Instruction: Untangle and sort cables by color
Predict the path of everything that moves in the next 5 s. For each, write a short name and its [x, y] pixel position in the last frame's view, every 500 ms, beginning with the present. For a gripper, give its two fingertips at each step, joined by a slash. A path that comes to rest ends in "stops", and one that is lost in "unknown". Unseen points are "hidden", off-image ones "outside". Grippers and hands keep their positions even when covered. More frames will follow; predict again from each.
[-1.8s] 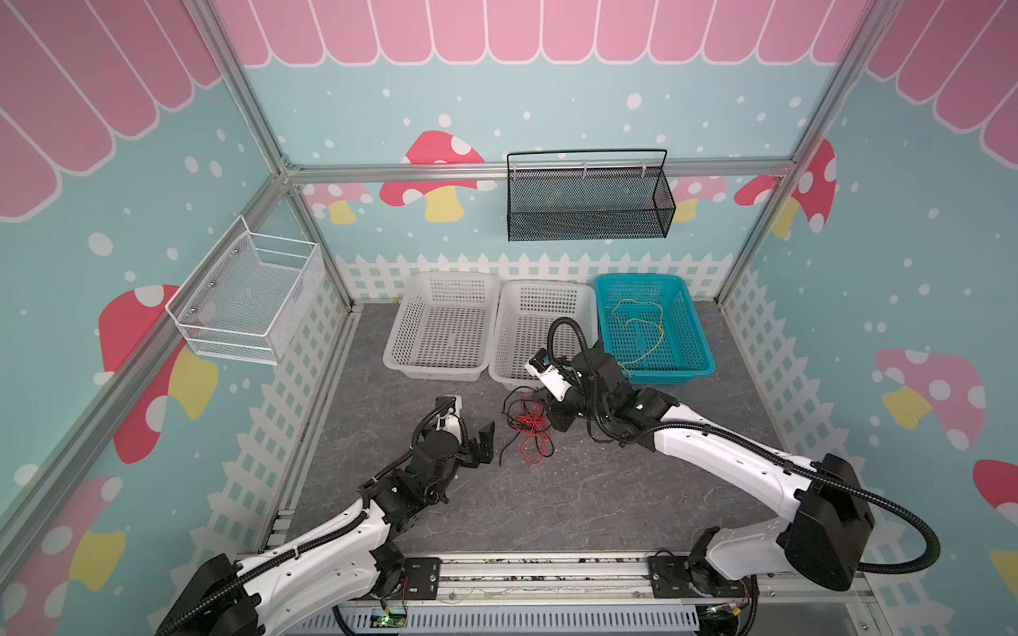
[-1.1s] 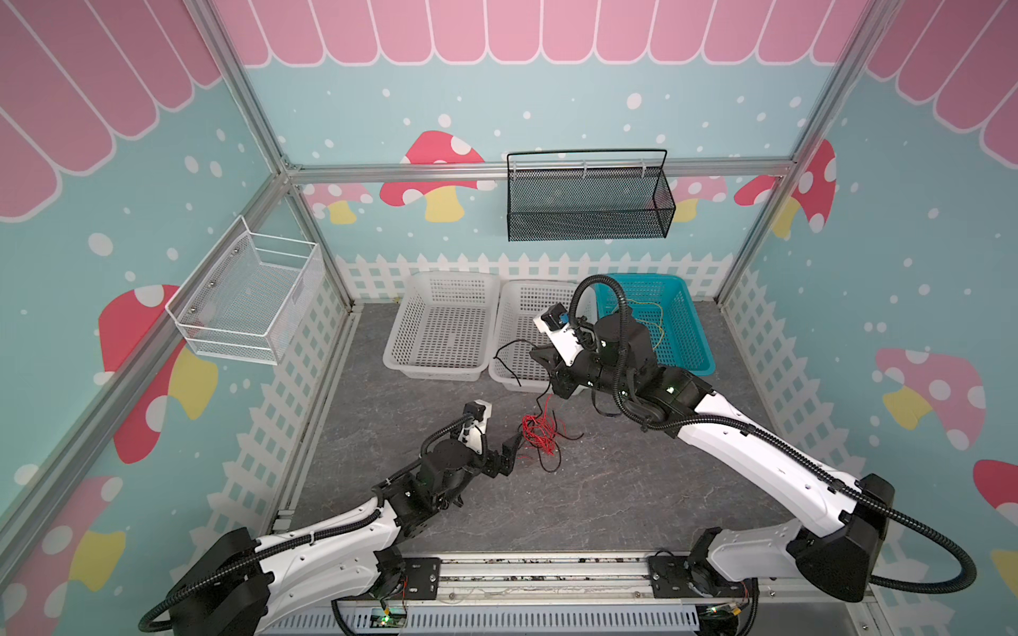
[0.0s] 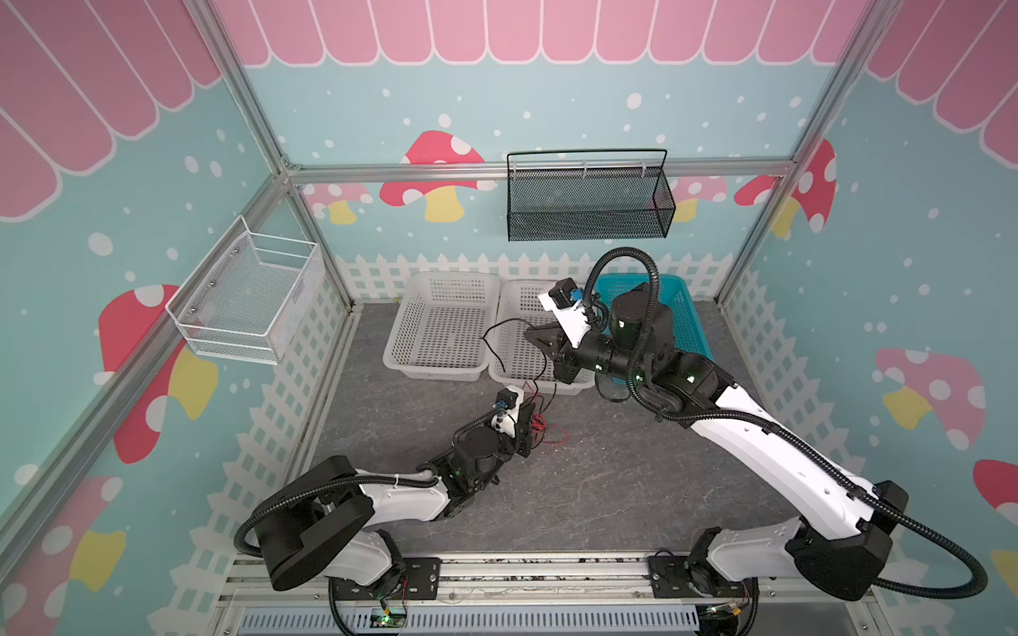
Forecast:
black cable: [527, 355] [534, 331] [538, 337] [541, 343] [541, 357] [540, 373] [538, 389] [536, 393] [533, 399] [535, 407] [538, 415]
black cable: [533, 423] [533, 420] [542, 428] [552, 436] [545, 430] [538, 427] [531, 430] [525, 431] [523, 429] stops
red cable: [538, 423] [533, 423] [544, 429] [555, 434] [548, 431] [540, 429] [532, 429] stops
robot's left gripper: [532, 404]/[535, 406] [522, 412]/[523, 412] [507, 395]/[530, 404] [527, 391]/[551, 405] [546, 381]/[547, 381] [538, 371]/[539, 371] [530, 378]/[531, 379] [521, 374]/[523, 374] [518, 371]/[519, 371] [513, 373]/[514, 373] [516, 365]/[517, 365]
robot's right gripper: [526, 334]/[527, 333] [541, 309]/[542, 308] [545, 314]/[546, 313] [540, 320]/[541, 319] [543, 329]/[543, 329] [549, 345]/[550, 345] [535, 386]/[542, 377] [547, 408]/[569, 386] [552, 422]/[573, 399] [561, 424]/[580, 401] [556, 444]/[566, 426]

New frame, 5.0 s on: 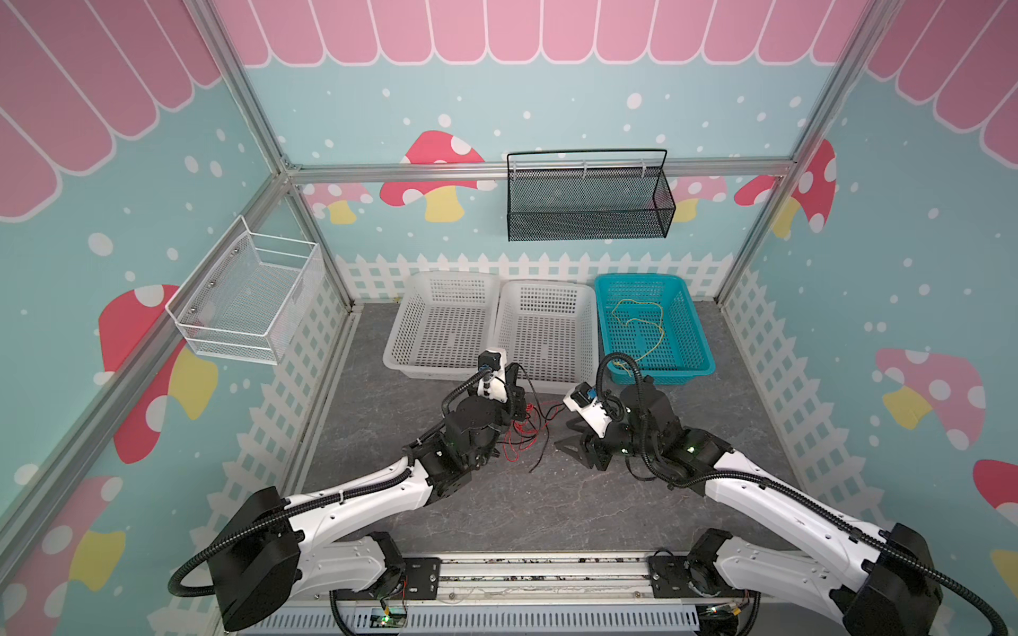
black cable: [538, 415] [533, 407] [533, 407] [518, 388] [493, 387] [502, 393] [508, 393] [511, 392] [513, 391] [516, 370] [520, 320]
black cable: [528, 423] [531, 421] [538, 421] [557, 432] [565, 433] stops
red cable: [525, 426] [528, 421] [530, 420] [547, 427] [557, 434] stops
robot's left gripper: [516, 365]/[517, 365] [517, 358]/[518, 358] [519, 361]/[520, 361] [490, 354]/[492, 354] [447, 350]/[448, 350] [472, 355]/[473, 355] [482, 351]/[483, 351] [484, 352]/[485, 352] [488, 350]/[489, 350] [492, 349]/[493, 349] [477, 361]/[489, 361]
robot's right gripper: [556, 444]/[566, 426] [545, 435]/[557, 419] [542, 419]/[548, 414] [566, 419]/[567, 419] [586, 424]/[590, 422] [567, 406]/[582, 395] [538, 399]/[552, 381] [523, 382]/[534, 360] [521, 392]/[528, 371] [511, 376]/[512, 372] [515, 318]/[515, 317]

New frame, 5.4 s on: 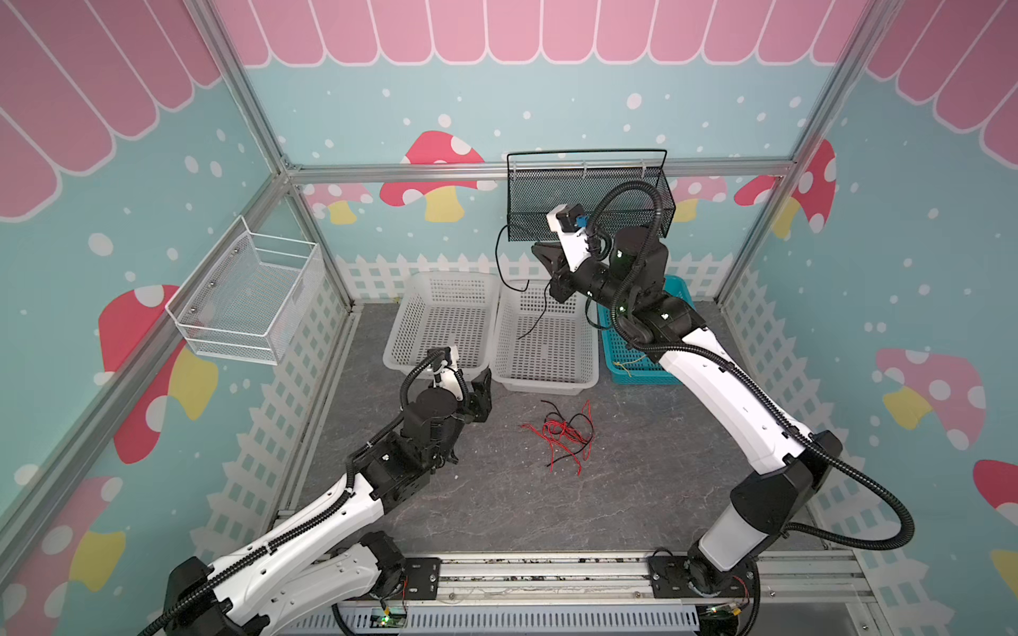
black cable: [523, 280] [535, 316] [539, 351] stops
black cable: [566, 431] [566, 431] [566, 431] [566, 431] [566, 431] [566, 431] [566, 431] [566, 431] [565, 428] [560, 412] [558, 410]
robot's left gripper: [463, 371]/[489, 372] [459, 377]/[485, 378] [461, 380]/[487, 380] [463, 382]/[488, 382] [473, 387]/[499, 389] [494, 413]/[521, 420] [506, 418]/[531, 427] [511, 417]/[536, 425] [512, 417]/[537, 425] [517, 418]/[542, 432] [518, 409]/[543, 427]
robot's right gripper: [534, 248]/[534, 248] [538, 301]/[538, 301] [536, 335]/[545, 329] [536, 333]/[555, 321] [559, 345]/[577, 335] [586, 396]/[602, 391] [590, 431]/[600, 427] [586, 442]/[595, 439] [582, 432]/[582, 432] [571, 408]/[571, 408] [569, 403]/[570, 403]

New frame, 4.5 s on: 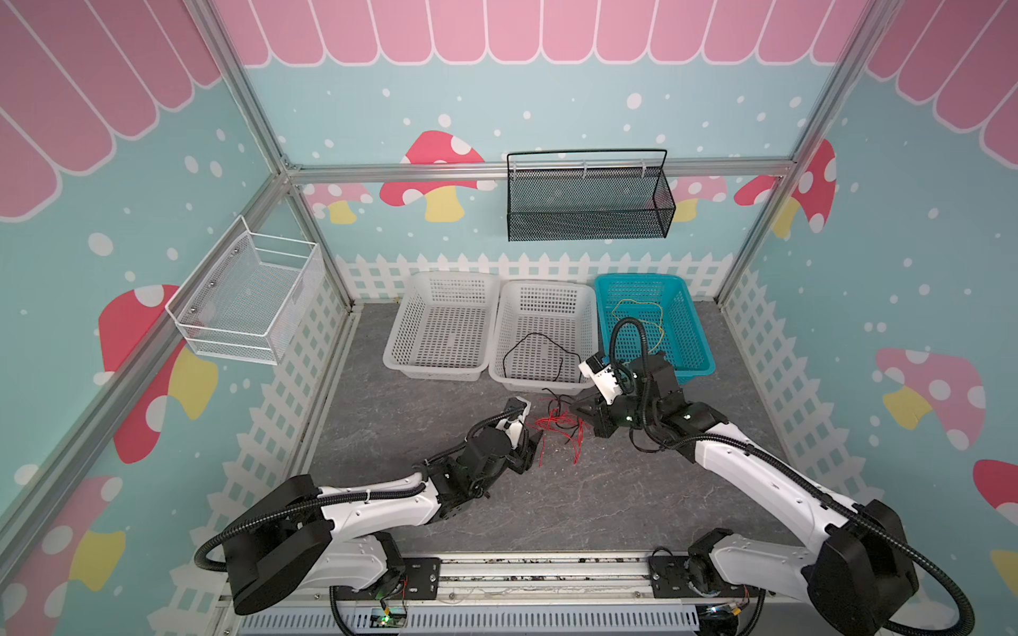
black cable: [560, 412] [558, 410] [557, 407] [559, 402] [563, 391] [570, 377] [577, 362] [576, 357] [559, 380] [563, 411] [566, 419]
red cable: [558, 428] [558, 425] [558, 422] [556, 420] [546, 419] [527, 417] [508, 414] [504, 416] [504, 420] [509, 423] [515, 421]
robot's left gripper: [517, 418]/[542, 432] [518, 409]/[543, 427] [529, 412]/[549, 430] [545, 422]/[546, 423] [526, 429]/[527, 429] [493, 428]/[494, 429] [486, 428]/[487, 428] [485, 428]/[487, 428] [487, 429]/[488, 429] [489, 432]/[490, 432] [500, 428]/[501, 428]
robot's right gripper: [571, 408]/[571, 408] [569, 403]/[570, 403] [570, 404]/[570, 403] [570, 394]/[571, 394] [598, 359]/[598, 359] [639, 336]/[640, 336] [668, 315]/[669, 315] [663, 312]/[664, 312] [616, 363]/[616, 362] [595, 397]/[613, 386] [549, 402]/[563, 388]

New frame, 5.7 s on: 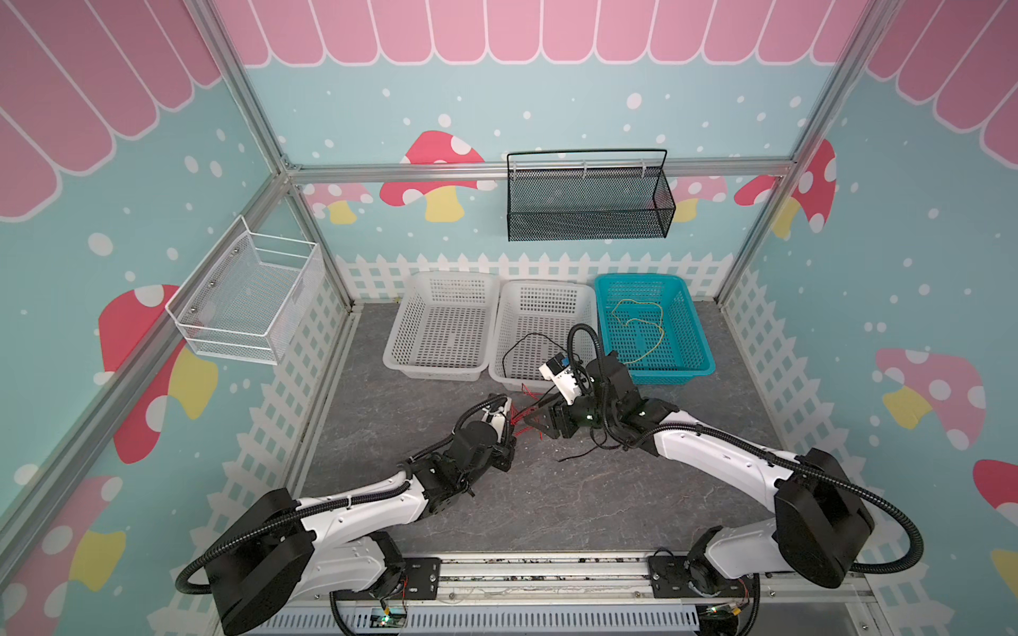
black cable: [568, 425] [566, 425] [565, 426] [565, 408] [568, 378] [568, 358] [553, 351] [539, 351] stops
robot's right gripper: [525, 419]/[538, 407] [522, 412]/[532, 406] [522, 406]/[523, 406] [526, 387]/[526, 387] [551, 346]/[551, 346] [542, 305]/[543, 304] [525, 304]/[526, 304] [530, 333]/[546, 326] [547, 333]/[567, 325] [552, 385]/[568, 374] [548, 419]/[565, 402]

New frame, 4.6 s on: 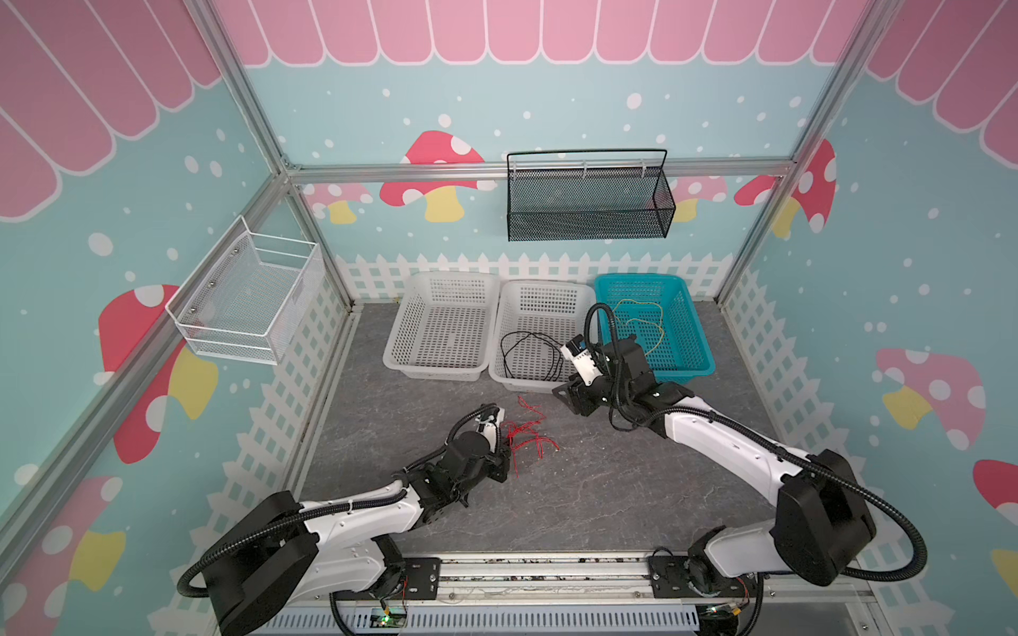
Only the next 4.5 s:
robot's left gripper: [511, 440]/[511, 441] [523, 436]/[524, 437] [528, 433]/[529, 434] [519, 431]/[520, 431] [484, 427]/[485, 427] [467, 433]/[467, 433] [450, 427]/[451, 427] [449, 426]/[450, 426] [454, 424]/[455, 424] [470, 422]/[471, 422]
robot's right gripper: [553, 392]/[569, 380] [545, 421]/[562, 404] [555, 408]/[556, 408] [571, 399]/[571, 398] [630, 387]/[631, 386] [659, 379]/[659, 379] [675, 373]/[676, 373] [671, 367]/[671, 367] [638, 394]/[646, 392] [627, 406]/[669, 402]

